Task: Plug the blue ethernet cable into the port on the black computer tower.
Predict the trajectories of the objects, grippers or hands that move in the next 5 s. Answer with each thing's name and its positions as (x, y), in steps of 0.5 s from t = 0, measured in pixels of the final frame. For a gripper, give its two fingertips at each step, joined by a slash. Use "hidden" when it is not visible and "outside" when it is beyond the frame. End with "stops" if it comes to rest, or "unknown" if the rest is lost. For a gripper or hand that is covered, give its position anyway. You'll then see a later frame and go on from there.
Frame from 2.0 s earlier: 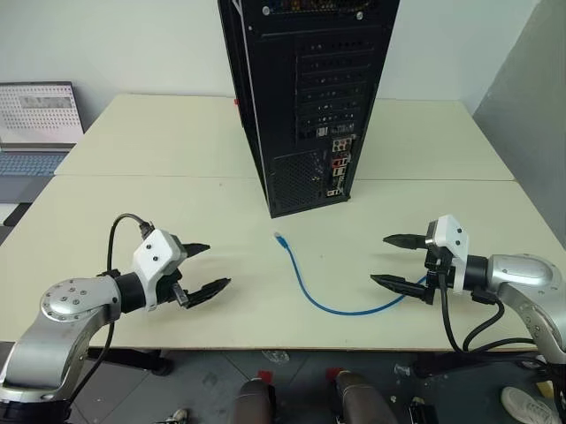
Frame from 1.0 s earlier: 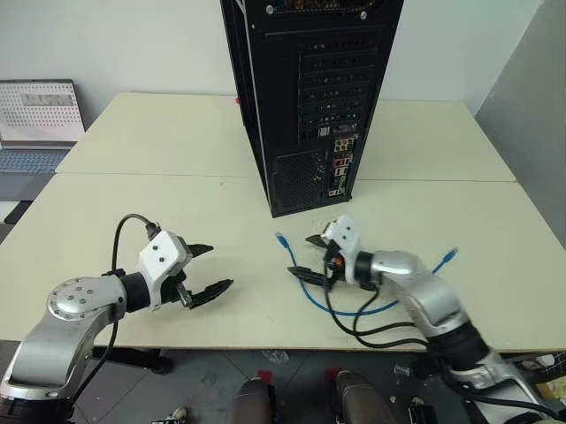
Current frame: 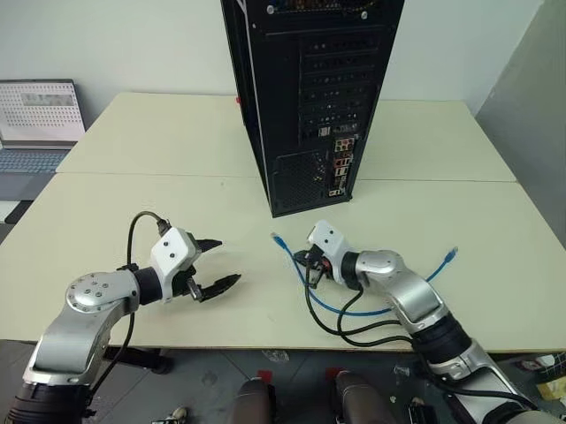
blue ethernet cable: (362, 289) (360, 287) (360, 287) (364, 280) (368, 279) (373, 278) (375, 277) (375, 278) (379, 281) (390, 280) (392, 279)
left gripper: (223, 242)/(241, 275) (228, 244)/(246, 276) (227, 243)/(245, 276) (229, 242)/(247, 275) (241, 247)/(254, 279) (257, 254)/(264, 283) (268, 261)/(272, 282) (270, 264)/(274, 274) (280, 262)/(281, 272) (297, 254)/(294, 268) (301, 251)/(296, 266)
right gripper: (294, 254)/(293, 257) (290, 244)/(284, 255) (291, 248)/(277, 266) (285, 256)/(283, 260) (290, 258)/(289, 262) (295, 261)/(294, 266) (298, 263)/(297, 268) (299, 262)/(299, 271) (311, 255)/(308, 280) (302, 256)/(296, 276) (299, 255)/(292, 273)

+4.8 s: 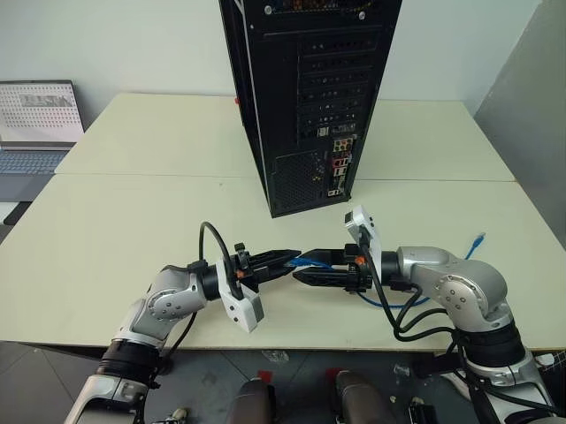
blue ethernet cable: (392, 279) (392, 278) (391, 276) (390, 276) (395, 269) (409, 255) (418, 249) (417, 248) (416, 246) (414, 245) (411, 243)
left gripper: (302, 252)/(296, 267) (300, 250)/(295, 265) (298, 248)/(294, 262) (298, 247)/(294, 262) (286, 227)/(297, 252) (279, 191)/(308, 223) (284, 173)/(316, 202) stops
right gripper: (299, 256)/(292, 274) (299, 254)/(292, 271) (299, 254)/(294, 266) (299, 255)/(294, 262) (315, 233)/(311, 238) (342, 190)/(338, 194) (352, 173)/(347, 176) (349, 174)/(345, 177) (348, 172)/(343, 175) (346, 170)/(342, 172) (345, 169)/(339, 172)

